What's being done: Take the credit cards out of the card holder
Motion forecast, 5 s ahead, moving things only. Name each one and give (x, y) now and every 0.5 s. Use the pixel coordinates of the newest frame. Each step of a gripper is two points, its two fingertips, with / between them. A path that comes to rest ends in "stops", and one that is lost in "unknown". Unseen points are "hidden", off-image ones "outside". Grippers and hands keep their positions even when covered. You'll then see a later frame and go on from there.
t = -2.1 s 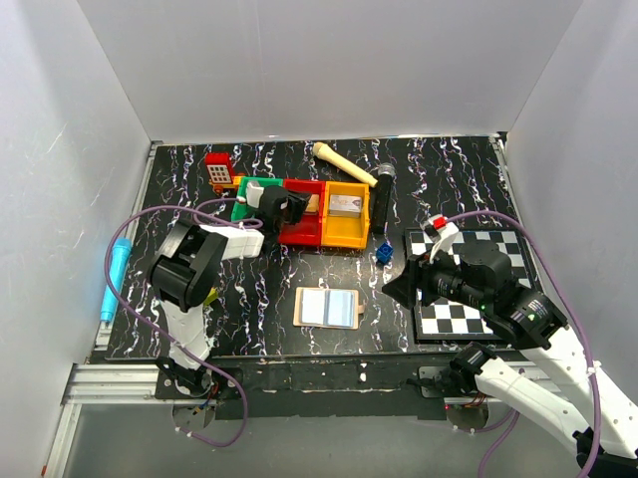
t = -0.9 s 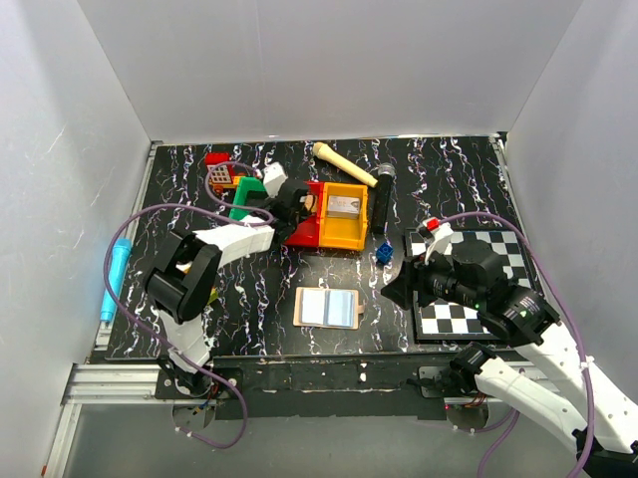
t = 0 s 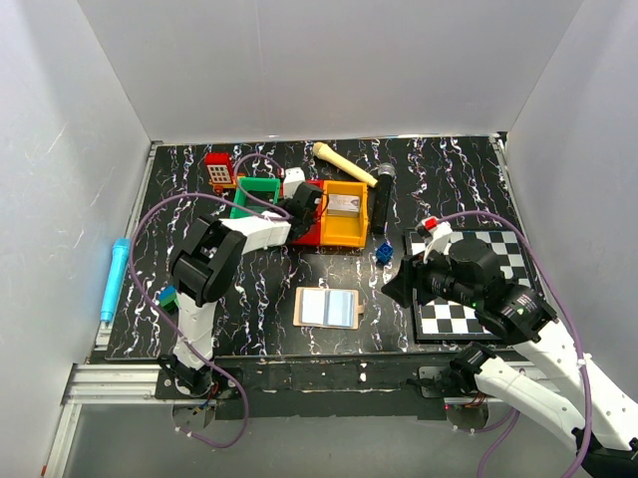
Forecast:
robot's left gripper: (298, 216)/(298, 216) (298, 208)/(298, 208) (290, 192)/(298, 190) (270, 270)/(295, 265) (294, 299)/(315, 297) (302, 297)/(321, 295) (305, 298)/(324, 297) (308, 302)/(326, 302) (324, 301)/(341, 302) (331, 305)/(347, 308) (331, 307)/(349, 310)
robot's right gripper: (382, 288)/(400, 279) (382, 289)/(399, 280) (377, 290)/(397, 281) (362, 306)/(385, 302) (356, 311)/(380, 307) (365, 309)/(376, 307) (363, 306)/(372, 304) (362, 301)/(362, 301) (356, 303)/(357, 303) stops

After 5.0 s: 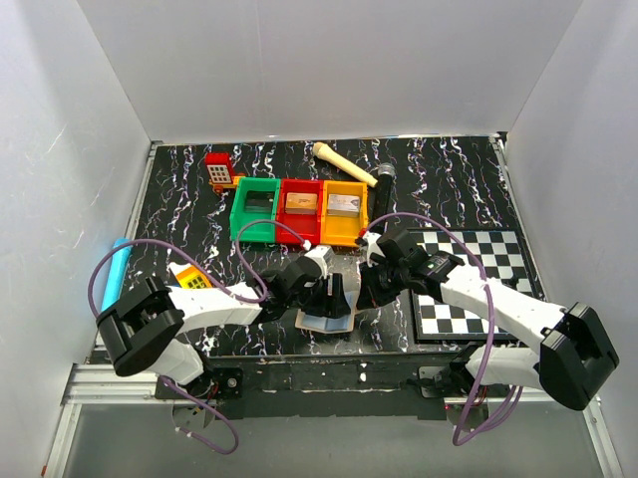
robot's left gripper: (332, 306)/(349, 310) (338, 307)/(347, 308) (332, 302)/(344, 304) (323, 304)/(339, 305) (317, 298)/(336, 300) (307, 296)/(330, 299) (314, 298)/(337, 303) (311, 302)/(334, 306) (309, 299)/(333, 302) (308, 304)/(331, 307) (306, 304)/(329, 307)

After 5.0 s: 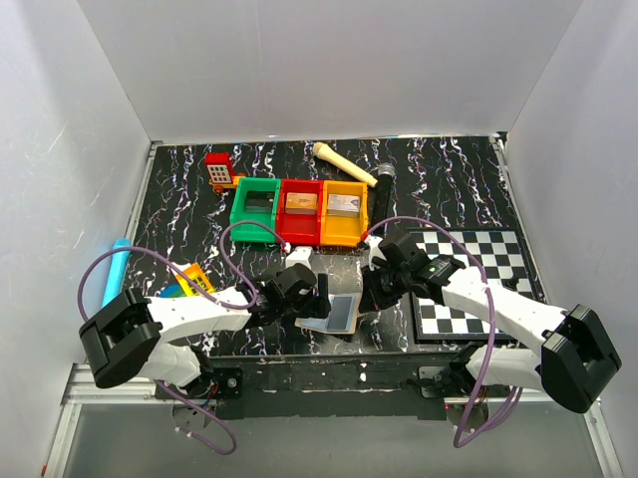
robot's left gripper: (305, 304)/(329, 307) (303, 304)/(327, 306) (302, 305)/(327, 305) (303, 308)/(327, 309) (306, 302)/(330, 303) (307, 307)/(332, 309) (317, 309)/(339, 313) (332, 311)/(352, 318) (333, 308)/(353, 315) (316, 289)/(326, 290) (308, 302)/(310, 301)
robot's right gripper: (361, 308)/(361, 308) (360, 307)/(360, 307) (360, 308)/(360, 307) (360, 308)/(360, 308) (360, 308)/(360, 308) (360, 308)/(360, 308) (360, 309)/(360, 309) (361, 308)/(361, 308) (364, 309)/(376, 305) (347, 295)/(354, 293) (329, 305)/(336, 305)

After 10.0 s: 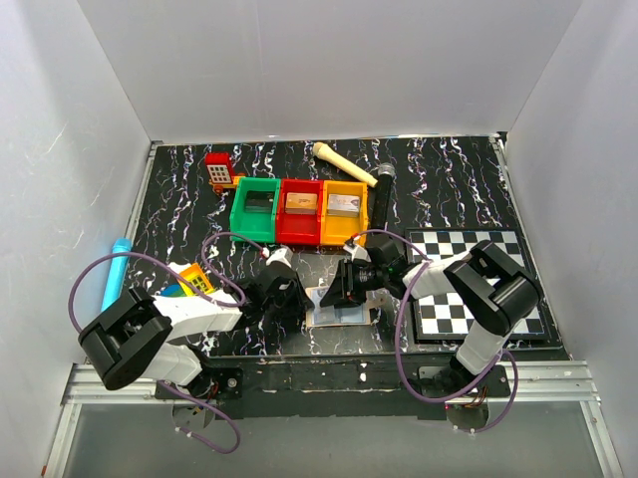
silver credit card: (324, 306) (326, 305) (329, 305) (332, 305) (336, 304) (340, 303) (351, 300) (360, 291) (350, 301) (347, 304) (347, 306)
robot's left gripper: (312, 306)/(313, 305) (312, 306)/(312, 306) (312, 306)/(312, 306) (312, 306)/(312, 306) (312, 306)/(312, 306) (312, 306)/(312, 306) (312, 305)/(313, 305) (305, 292)/(323, 288) (327, 288)/(336, 295) (337, 294)/(339, 299) (339, 300)/(339, 300)
robot's right gripper: (321, 302)/(326, 305) (324, 303)/(330, 305) (329, 303)/(334, 305) (332, 302)/(336, 304) (336, 302)/(339, 303) (342, 303)/(342, 303) (356, 298)/(356, 298) (363, 290)/(363, 290) (351, 304)/(351, 304) stops

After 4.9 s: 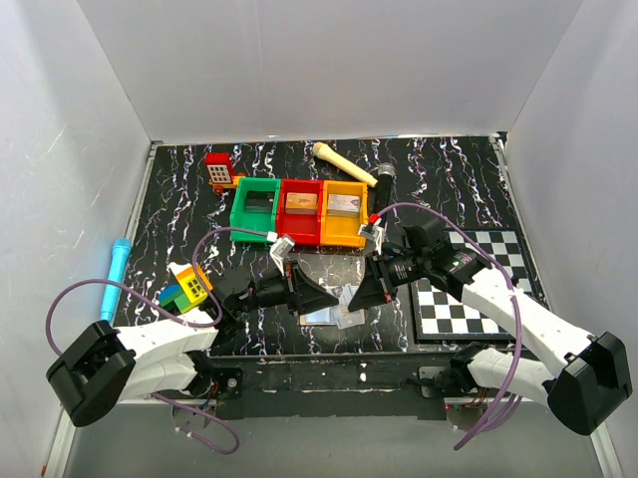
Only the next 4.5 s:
silver credit card: (347, 306) (346, 307) (336, 276) (312, 245) (317, 245) (320, 247) (325, 266) (329, 272) (332, 271) (335, 270)
robot's left gripper: (339, 299)/(339, 300) (340, 301)/(340, 301) (325, 272)/(325, 272) (303, 244)/(303, 244) (307, 245)/(307, 245) (311, 247)/(311, 247) (297, 249)/(302, 254) (320, 264)/(320, 265) (321, 264)/(321, 264) (325, 260)/(325, 260)
robot's right gripper: (349, 306)/(349, 306) (348, 306)/(350, 304) (350, 289)/(357, 284) (340, 267)/(346, 268) (333, 259)/(337, 260) (328, 260)/(328, 260) (337, 277)/(337, 277) (341, 287)/(341, 287) (343, 285)/(344, 284) (348, 275)/(349, 275)

